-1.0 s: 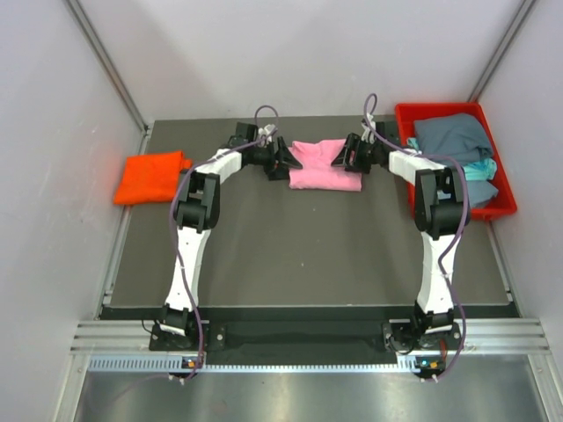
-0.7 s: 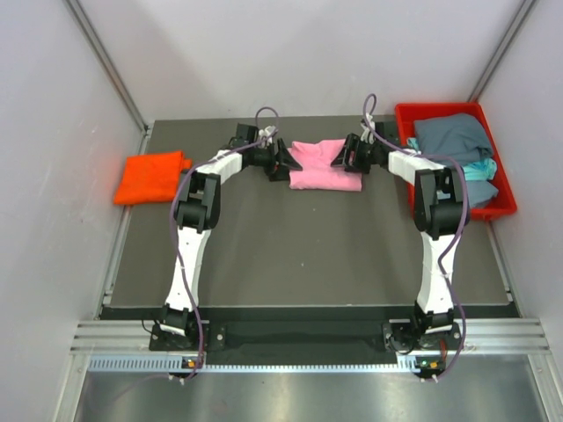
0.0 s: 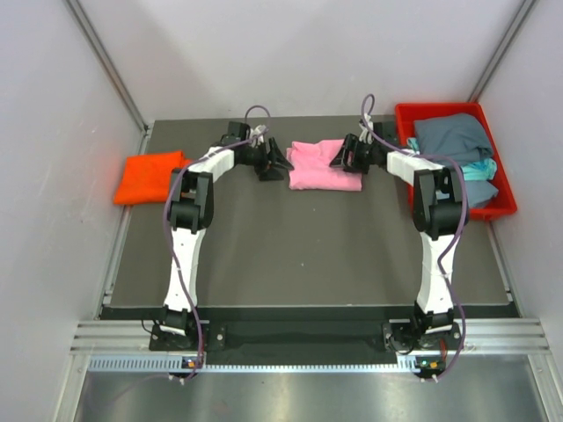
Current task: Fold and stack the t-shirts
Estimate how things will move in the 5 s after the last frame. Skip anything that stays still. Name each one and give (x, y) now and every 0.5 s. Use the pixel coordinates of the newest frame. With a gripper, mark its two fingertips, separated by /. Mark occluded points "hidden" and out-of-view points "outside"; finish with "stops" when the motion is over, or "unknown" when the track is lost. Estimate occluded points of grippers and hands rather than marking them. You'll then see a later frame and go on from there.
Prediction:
folded pink t-shirt: (325, 165) (321, 165) (301, 163) (277, 161) (236, 163) (197, 166) (178, 167) (168, 163) (166, 158) stops
robot's left gripper: (284, 179)/(293, 169) (295, 178)/(300, 174) (291, 176)/(291, 176) (252, 160)/(252, 160) (199, 166)/(199, 166) (174, 162)/(174, 162) (152, 161)/(152, 161) (142, 154)/(142, 154) (145, 147)/(145, 147) (160, 144)/(160, 144) (149, 145)/(149, 145)
robot's right gripper: (330, 165)/(343, 170) (329, 166)/(342, 170) (327, 166)/(340, 170) (330, 146)/(345, 148) (334, 157)/(350, 159) (334, 159)/(355, 160) (335, 162)/(356, 164) (335, 163)/(356, 165) (335, 166)/(356, 168) stops

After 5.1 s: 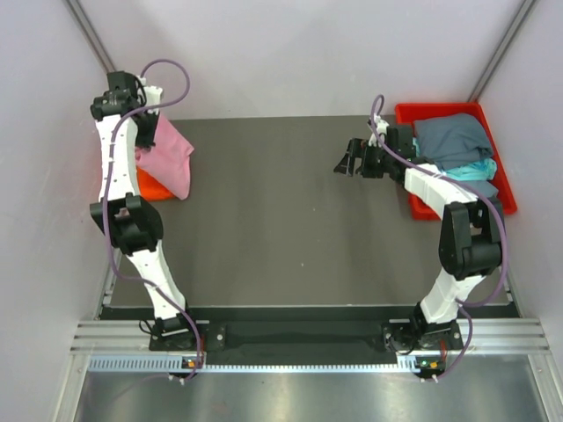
folded pink t-shirt: (164, 157) (156, 165) (148, 172) (142, 175) (140, 175) (140, 175) (140, 175) (140, 175) (145, 176) (150, 176) (152, 176)
robot's left gripper: (147, 149)/(147, 149) (128, 175)/(128, 175) (108, 174)/(108, 174) (110, 171)/(125, 173) (155, 152)/(172, 158) (157, 170)/(175, 177) (162, 177)/(179, 185) (170, 183)/(170, 183) (179, 179)/(179, 179) (182, 175)/(193, 179) (194, 125)/(215, 131)
robot's right gripper: (336, 169)/(357, 171) (339, 172)/(360, 173) (340, 172)/(361, 174) (340, 173)/(360, 174) (339, 173)/(360, 174) (339, 173)/(360, 174) (343, 172)/(363, 174) (342, 173)/(363, 176) (342, 173)/(363, 176) (342, 173)/(363, 176) (354, 167)/(380, 166)

